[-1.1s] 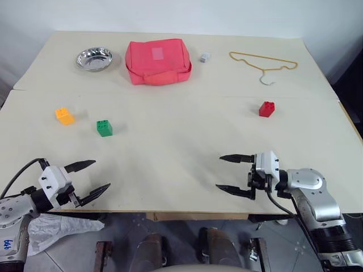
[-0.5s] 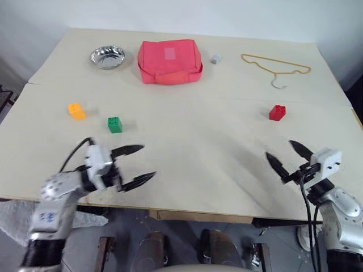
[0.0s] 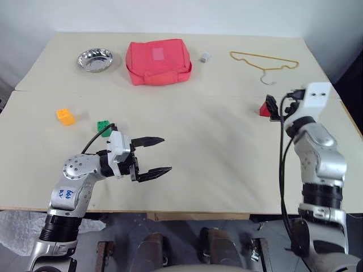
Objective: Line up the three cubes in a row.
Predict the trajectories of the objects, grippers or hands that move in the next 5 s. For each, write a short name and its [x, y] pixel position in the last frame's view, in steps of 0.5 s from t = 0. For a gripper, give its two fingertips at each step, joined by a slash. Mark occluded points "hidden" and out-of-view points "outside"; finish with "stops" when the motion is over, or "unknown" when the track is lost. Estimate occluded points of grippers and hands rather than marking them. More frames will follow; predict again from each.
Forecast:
red toy block: [267, 109] [252, 122] [231, 138] [210, 154] [211, 151] [213, 151] stops
green toy block: [105, 129] [105, 128] [104, 128] [103, 129] [105, 128] [109, 127] [109, 126] [108, 127] [118, 126] [151, 132] [181, 145]
yellow-orange toy block: [66, 117] [66, 116] [65, 117] [64, 117] [67, 116] [70, 114] [70, 114] [69, 114] [74, 112] stops
left gripper: [165, 139]/[172, 168] [158, 142]/[166, 168] [149, 144]/[159, 170] [140, 147]/[151, 171] [104, 155]/[122, 172] [60, 165]/[87, 171] [50, 157]/[81, 157] [89, 126]/[113, 123] [109, 125]/[124, 125] [148, 127]/[157, 138] [181, 137]/[183, 150]
right gripper: [293, 94]/[267, 95] [262, 114]/[247, 115] [236, 130]/[228, 138] [211, 146]/[208, 160] [212, 139]/[210, 159] [215, 133]/[214, 159] [218, 132]/[218, 161] [219, 134]/[220, 163] [222, 137]/[221, 165] [246, 145]/[241, 171] [258, 148]/[250, 174]

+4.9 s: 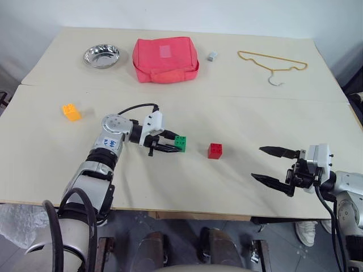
yellow-orange toy block: [71, 112] [75, 110] [64, 116] [69, 114] [73, 112] [71, 113] [70, 113] [101, 113] [156, 140] [152, 143] [148, 145]
left gripper: [180, 137]/[182, 150] [185, 141]/[186, 153] [143, 136]/[150, 162] [80, 151]/[99, 158] [31, 151]/[60, 141] [49, 122]/[73, 116] [61, 112]/[74, 108] [94, 107]/[105, 113] [157, 132]/[158, 144] [150, 135]/[151, 153] [138, 133]/[140, 157]
right gripper: [259, 148]/[251, 174] [256, 148]/[247, 173] [230, 134]/[225, 161] [223, 126]/[217, 154] [221, 123]/[214, 150] [220, 122]/[214, 150] [221, 123]/[213, 150] [235, 124]/[225, 150] [245, 133]/[237, 159] [243, 137]/[235, 163] [237, 146]/[231, 173]

